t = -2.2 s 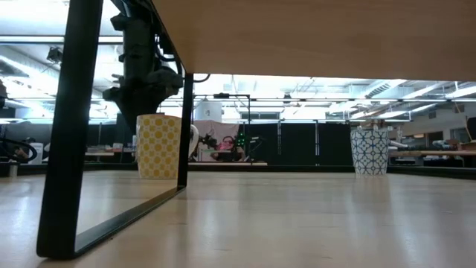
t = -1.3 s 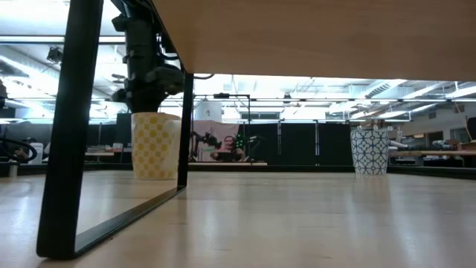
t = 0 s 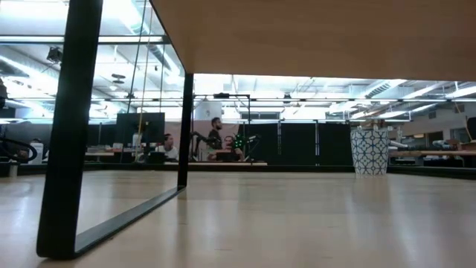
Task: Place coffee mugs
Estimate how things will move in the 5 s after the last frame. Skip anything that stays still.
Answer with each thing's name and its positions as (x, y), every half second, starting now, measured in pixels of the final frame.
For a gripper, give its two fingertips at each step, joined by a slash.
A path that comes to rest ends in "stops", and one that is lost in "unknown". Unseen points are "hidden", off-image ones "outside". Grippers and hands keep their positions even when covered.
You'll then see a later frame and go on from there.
yellow dotted mug: hidden hidden (264, 65) (275, 102) (286, 139) (290, 146) (294, 148) stops
robot's left gripper: outside (223, 4)/(224, 2) (250, 56)/(251, 55) (270, 87)/(271, 86) (274, 125)/(275, 124) (276, 131)/(278, 131) (276, 132)/(280, 130) (278, 131)/(285, 128) (271, 90)/(277, 84) (241, 24)/(241, 15) (214, 27)/(211, 18)
robot's right gripper: outside outside outside outside outside outside outside outside outside outside/(309, 5) (293, 55)/(292, 58)

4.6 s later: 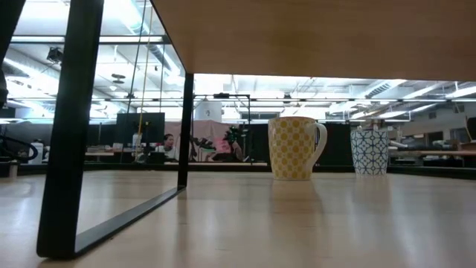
yellow dotted mug: (295, 148) (295, 148) (295, 148) (295, 148) (295, 148) (295, 148) (299, 140) (308, 126) hidden hidden hidden
robot's left gripper: (239, 21)/(238, 12) (208, 27)/(205, 18) (177, 80)/(174, 76) (163, 114)/(160, 112) (164, 114)/(162, 112) (164, 114)/(162, 112) (166, 113)/(164, 111) (167, 113)/(165, 110) (171, 110)/(171, 108) stops
robot's right gripper: (304, 13)/(303, 18) (292, 57)/(291, 60) (285, 70)/(284, 73) (279, 103)/(278, 105) (284, 115)/(282, 116) (285, 128)/(283, 129) (282, 127)/(282, 127) (289, 109)/(289, 109) (335, 56)/(335, 56) outside outside

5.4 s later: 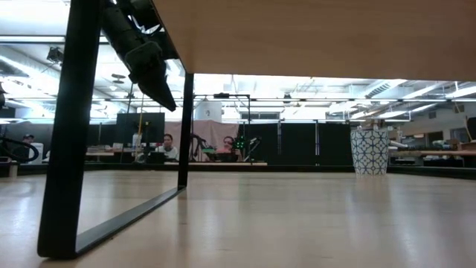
robot's right gripper: outside outside outside outside outside outside outside (350, 32)/(352, 36) (367, 82)/(371, 83) (375, 105)/(381, 105) (374, 116)/(379, 116)

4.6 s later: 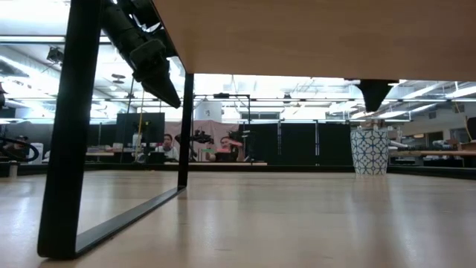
robot's right gripper: (374, 106)/(380, 106) (374, 119)/(379, 119) (374, 130)/(379, 129) (373, 133)/(378, 133) (372, 132)/(378, 132) (368, 126)/(373, 126) (377, 135)/(382, 136) (378, 136)/(380, 136) (372, 123)/(373, 123) (364, 57)/(364, 58) (367, 3)/(368, 4)

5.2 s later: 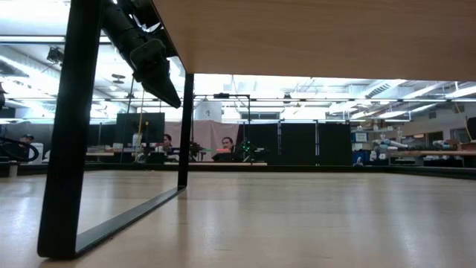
robot's left gripper: (178, 106)/(178, 103) (178, 106)/(178, 103) (178, 106)/(178, 103) (178, 106)/(178, 103) (178, 106)/(178, 103) (179, 106)/(178, 103) (186, 50)/(186, 44) outside (78, 5)/outside (74, 8)/outside (75, 6)/outside

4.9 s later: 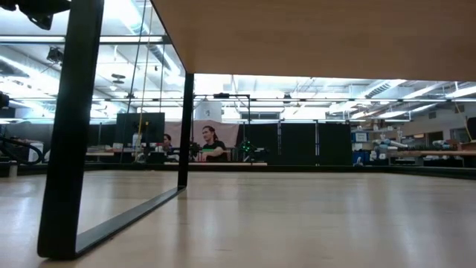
robot's left gripper: (75, 7)/outside (112, 25)/(102, 14) (124, 58)/(115, 49) (122, 63)/(112, 54) stops
robot's right gripper: outside outside outside outside outside outside/(399, 1) (387, 4)/(381, 14) (378, 26)/(373, 36) (376, 46)/(371, 54) (376, 50)/(371, 57) (376, 50)/(371, 57)

